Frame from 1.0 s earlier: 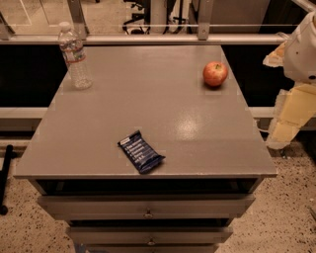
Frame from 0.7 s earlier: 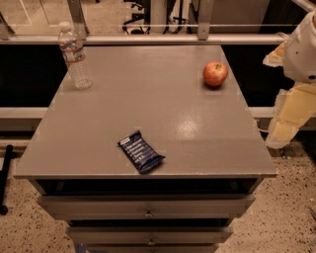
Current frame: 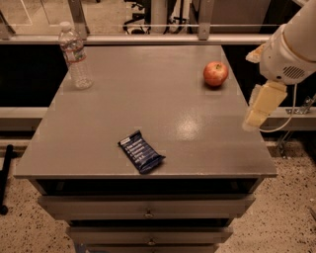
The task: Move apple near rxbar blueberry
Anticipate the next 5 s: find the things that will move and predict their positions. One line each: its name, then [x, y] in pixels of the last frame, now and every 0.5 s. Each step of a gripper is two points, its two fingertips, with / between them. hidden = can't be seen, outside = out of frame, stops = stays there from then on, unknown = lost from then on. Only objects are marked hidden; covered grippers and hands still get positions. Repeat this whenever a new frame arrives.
red apple: [215, 74] [215, 74] [215, 74] [215, 74] [215, 74] [215, 74] [215, 74] [210, 71] [201, 60] [197, 62] [185, 67]
robot gripper: [248, 127]/[248, 57] [221, 109]/[228, 47] [210, 94]/[223, 38] [206, 85]/[224, 37] [209, 82]/[228, 45] [208, 82]/[223, 53] [208, 79]/[213, 63] [203, 75]/[207, 62] [196, 66]/[198, 51] [192, 67]/[194, 53] [180, 74]/[182, 57]

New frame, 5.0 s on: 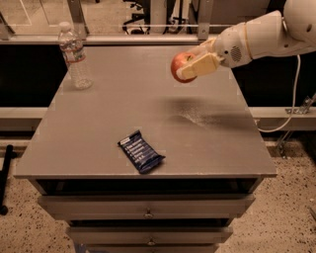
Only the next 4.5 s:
red apple: [185, 67] [165, 90] [157, 107] [158, 114] [157, 117] [156, 118] [155, 119] [156, 120] [157, 121] [155, 121]
robot gripper: [180, 74]/[182, 57] [158, 99]/[161, 79] [149, 116]/[153, 95] [151, 123]/[155, 102] [151, 127]/[154, 105] [149, 129]/[153, 106] [148, 130]/[152, 107] [152, 134]/[159, 105] [164, 143]/[178, 97] [186, 138]/[195, 91]

